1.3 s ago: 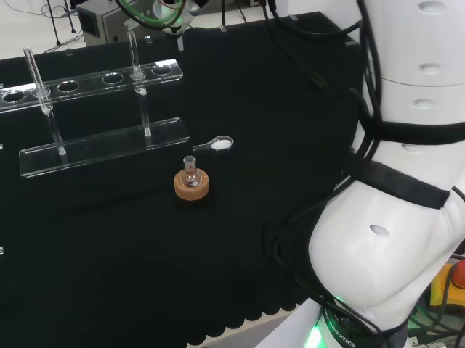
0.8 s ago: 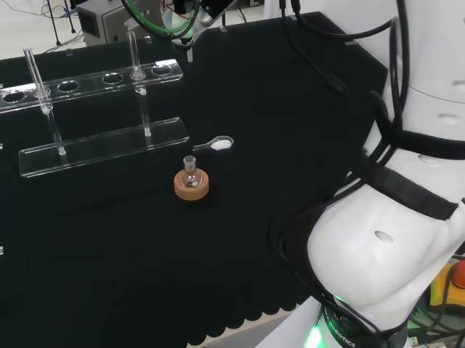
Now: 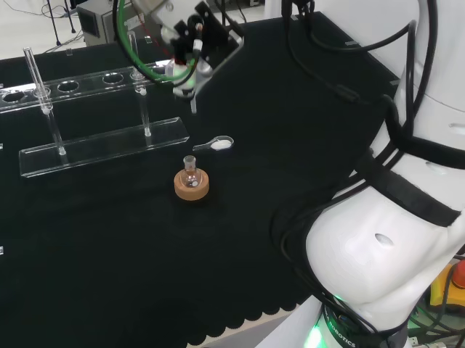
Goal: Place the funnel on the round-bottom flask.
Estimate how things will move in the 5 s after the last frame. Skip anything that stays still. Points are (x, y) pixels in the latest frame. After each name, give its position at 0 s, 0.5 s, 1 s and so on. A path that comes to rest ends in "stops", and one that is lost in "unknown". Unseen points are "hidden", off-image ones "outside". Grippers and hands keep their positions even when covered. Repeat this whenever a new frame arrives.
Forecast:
translucent plastic funnel: (195, 86) (194, 103) (193, 119) (193, 127) (193, 131) (192, 133) (193, 136) (195, 138) (195, 141) stops
robot's hand: (183, 79) (182, 101) (179, 114) (178, 122) (178, 126) (176, 129) (178, 133) (179, 135) (179, 139) (181, 141) (189, 137)

